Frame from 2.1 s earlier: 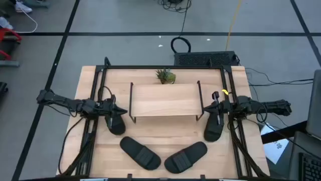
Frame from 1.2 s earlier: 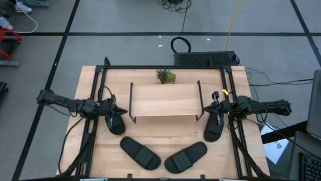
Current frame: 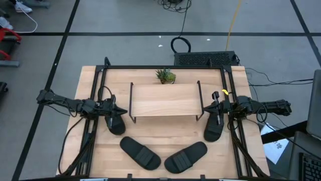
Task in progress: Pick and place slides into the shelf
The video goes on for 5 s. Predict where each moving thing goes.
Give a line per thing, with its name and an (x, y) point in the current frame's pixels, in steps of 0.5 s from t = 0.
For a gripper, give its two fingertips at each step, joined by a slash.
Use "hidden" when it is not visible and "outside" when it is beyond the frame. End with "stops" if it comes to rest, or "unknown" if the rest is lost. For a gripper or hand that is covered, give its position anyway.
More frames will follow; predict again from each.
robot's left gripper: (128, 112)/(128, 113) (128, 112)/(127, 113) (128, 112)/(127, 113) (128, 112)/(127, 113) (127, 111)/(127, 112) (123, 101)/(123, 101) (102, 84)/(103, 85) (100, 104)/(100, 104) (108, 115)/(108, 115) (114, 116)/(116, 120) (113, 112)/(119, 118)

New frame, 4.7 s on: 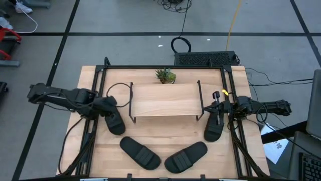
black slide sandal: (114, 117) (114, 117) (114, 117) (115, 119) (114, 120) (110, 110) (110, 98) (124, 94) (134, 94) (141, 96) (147, 99)
robot's left gripper: (114, 114)/(118, 119) (113, 112)/(118, 119) (110, 113)/(115, 119) (114, 120)/(117, 126) (117, 125)/(117, 125) (115, 117)/(115, 117) (113, 107)/(113, 107) (127, 106)/(127, 106) (135, 105)/(135, 105) (140, 104)/(140, 104) (146, 106)/(146, 106)

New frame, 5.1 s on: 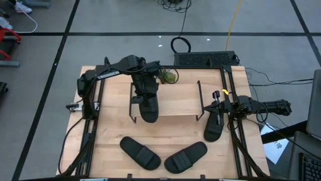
robot's left gripper: (147, 106)/(147, 106) (148, 106)/(148, 106) (144, 108)/(144, 108) (143, 106)/(143, 106) (144, 106)/(144, 106) (146, 104)/(145, 107) (146, 102)/(145, 109) (146, 100)/(144, 109) (145, 97)/(144, 106) (146, 85)/(145, 95) (135, 81)/(135, 83)

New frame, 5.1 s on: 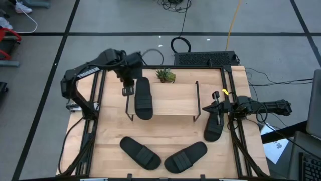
robot's left gripper: (133, 86)/(133, 86) (130, 95)/(130, 95) (133, 95)/(133, 95) (135, 94)/(135, 94) (139, 94)/(139, 94) (136, 92)/(136, 92) (143, 85)/(143, 85) (143, 93)/(143, 93) (134, 97)/(134, 97) (132, 101)/(132, 101) (132, 102)/(132, 102)
robot's right gripper: (202, 109)/(202, 109) (202, 109)/(202, 109) (202, 109)/(202, 109) (202, 109)/(202, 109) (202, 109)/(202, 109) (202, 109)/(202, 109) (202, 109)/(202, 109) (202, 109)/(202, 109) (202, 108)/(202, 108) (210, 99)/(210, 99) (223, 91)/(223, 90)

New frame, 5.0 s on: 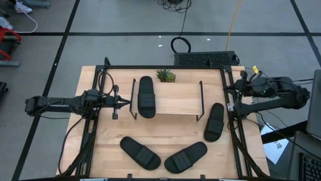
black slide sandal: (215, 123) (215, 123) (215, 123) (215, 123) (215, 123) (215, 124) (215, 122) (216, 114) (217, 106) (206, 100) (190, 96)
robot's right gripper: (222, 90)/(223, 88) (218, 106)/(219, 97) (215, 122)/(215, 113) (213, 124)/(214, 117) (212, 126)/(214, 121) (212, 130)/(213, 126) (215, 124)/(215, 124) (221, 118)/(221, 118) (220, 113)/(220, 113) (207, 110)/(207, 110) (191, 103)/(191, 103)

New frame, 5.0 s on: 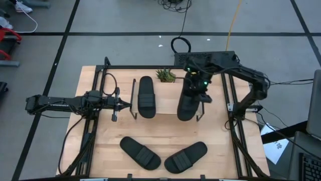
robot's left gripper: (132, 105)/(132, 105) (132, 105)/(132, 106) (132, 106)/(132, 106) (132, 107)/(132, 107) (132, 107)/(132, 107) (132, 107)/(132, 107) (132, 107)/(132, 107) (132, 109)/(132, 109) (131, 114)/(131, 115) (127, 123)/(127, 123) (127, 129)/(127, 129)
robot's right gripper: (191, 103)/(191, 103) (185, 101)/(185, 101) (187, 101)/(187, 100) (187, 99)/(187, 94) (187, 95)/(186, 87) (186, 93)/(184, 88) (184, 94)/(184, 94) (180, 99)/(180, 99) (198, 106)/(198, 106) (206, 140)/(206, 140) (208, 140)/(208, 140)

